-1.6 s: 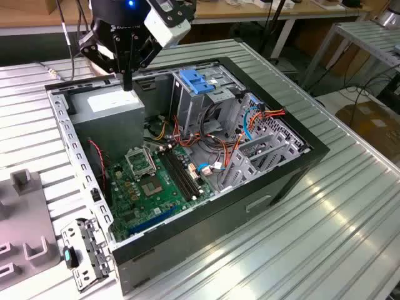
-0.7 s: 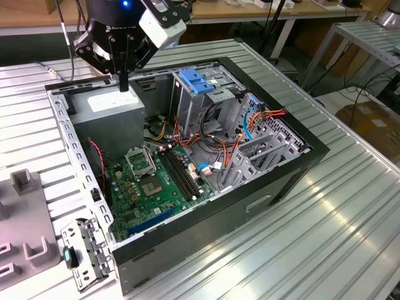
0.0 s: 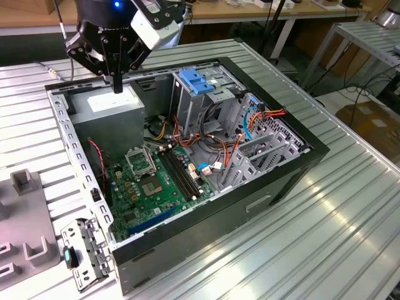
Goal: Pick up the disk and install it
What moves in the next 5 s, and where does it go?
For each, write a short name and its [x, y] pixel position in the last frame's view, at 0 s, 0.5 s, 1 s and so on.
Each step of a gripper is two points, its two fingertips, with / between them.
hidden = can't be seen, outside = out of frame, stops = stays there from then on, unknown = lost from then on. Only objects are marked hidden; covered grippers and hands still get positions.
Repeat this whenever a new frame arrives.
gripper: [118, 91]/[118, 91] [114, 92]/[114, 92] [111, 93]/[110, 93] [107, 94]/[107, 94] [104, 95]/[104, 95] [99, 96]/[99, 96] [95, 97]/[95, 97] [92, 98]/[91, 98] [88, 99]/[88, 99] [84, 100]/[84, 100] [81, 101]/[80, 101]

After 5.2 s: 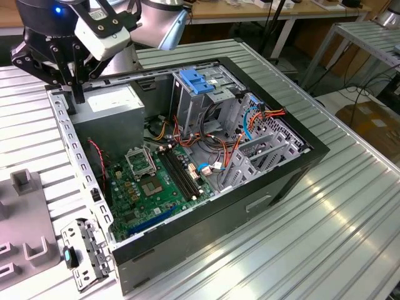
gripper: [80, 102]/[79, 102] [75, 103]/[74, 103] [70, 104]/[70, 104] [65, 106]/[65, 106] [62, 107]/[61, 107] [57, 108]/[57, 108] [46, 110]/[45, 111] [45, 111]/[45, 111] [38, 110]/[38, 110] [19, 110]/[19, 110] [16, 111]/[16, 111]

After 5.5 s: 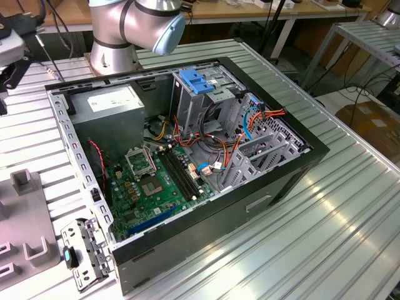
gripper: [6, 113]/[5, 113] outside outside outside outside outside outside outside outside outside outside

